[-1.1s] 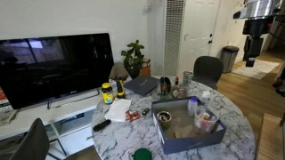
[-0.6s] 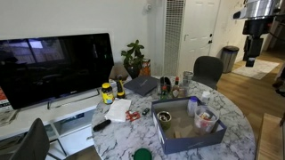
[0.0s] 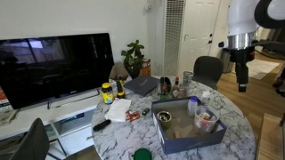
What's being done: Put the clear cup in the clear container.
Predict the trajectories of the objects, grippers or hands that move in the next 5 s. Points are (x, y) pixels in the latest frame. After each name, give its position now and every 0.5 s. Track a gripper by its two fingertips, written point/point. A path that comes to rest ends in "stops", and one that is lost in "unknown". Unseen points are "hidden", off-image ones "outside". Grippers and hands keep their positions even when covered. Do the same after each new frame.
clear plastic tub with label: (205, 120) (205, 120) (205, 120) (205, 121) (205, 121) (204, 120) (197, 94) (192, 73) (188, 60) (189, 66) (189, 72)
gripper: (239, 83)/(242, 92) (233, 93)/(235, 102) (213, 99)/(214, 108) (205, 105)/(206, 114) (200, 108)/(200, 112) (204, 112)/(204, 112) (200, 87)/(200, 87) (198, 72)/(198, 72) (198, 52)/(197, 52) (199, 58)/(198, 58) (197, 67)/(197, 67)

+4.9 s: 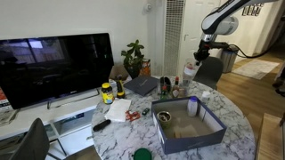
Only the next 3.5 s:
clear plastic tub with label: (189, 71) (187, 75) (185, 79) (184, 82) (185, 83) (186, 84) (186, 85) (184, 86)
gripper: (198, 65)/(198, 65) (194, 69)/(193, 69) (193, 73)/(193, 73) (192, 77)/(191, 77) (193, 81)/(193, 82) (194, 82)/(193, 82) (195, 78)/(191, 79) (198, 54)/(189, 54)

